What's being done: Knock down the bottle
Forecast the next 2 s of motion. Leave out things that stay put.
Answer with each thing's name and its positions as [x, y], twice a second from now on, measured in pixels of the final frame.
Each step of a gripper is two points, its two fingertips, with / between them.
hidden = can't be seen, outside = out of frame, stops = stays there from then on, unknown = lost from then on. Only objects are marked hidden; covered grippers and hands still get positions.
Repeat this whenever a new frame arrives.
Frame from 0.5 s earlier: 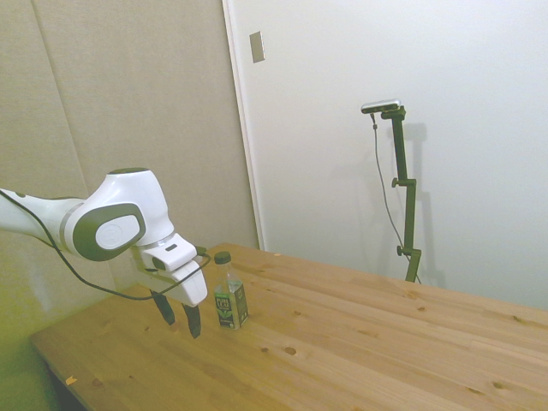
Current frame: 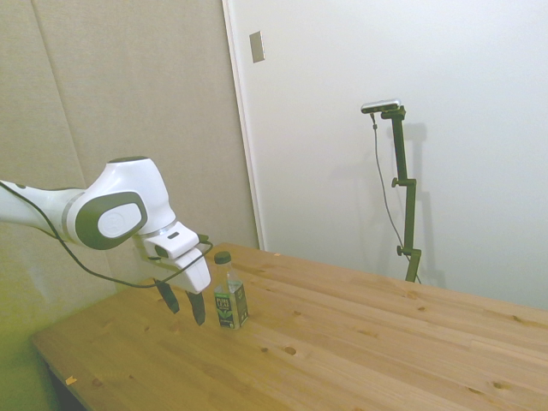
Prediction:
clear bottle with green label: [230, 296] [230, 296] [230, 296] [238, 292] [248, 286]
gripper: [201, 315]/[178, 305] [210, 288]/[195, 284] [216, 276]/[211, 275] [222, 265]/[222, 265] [244, 257]/[244, 257]

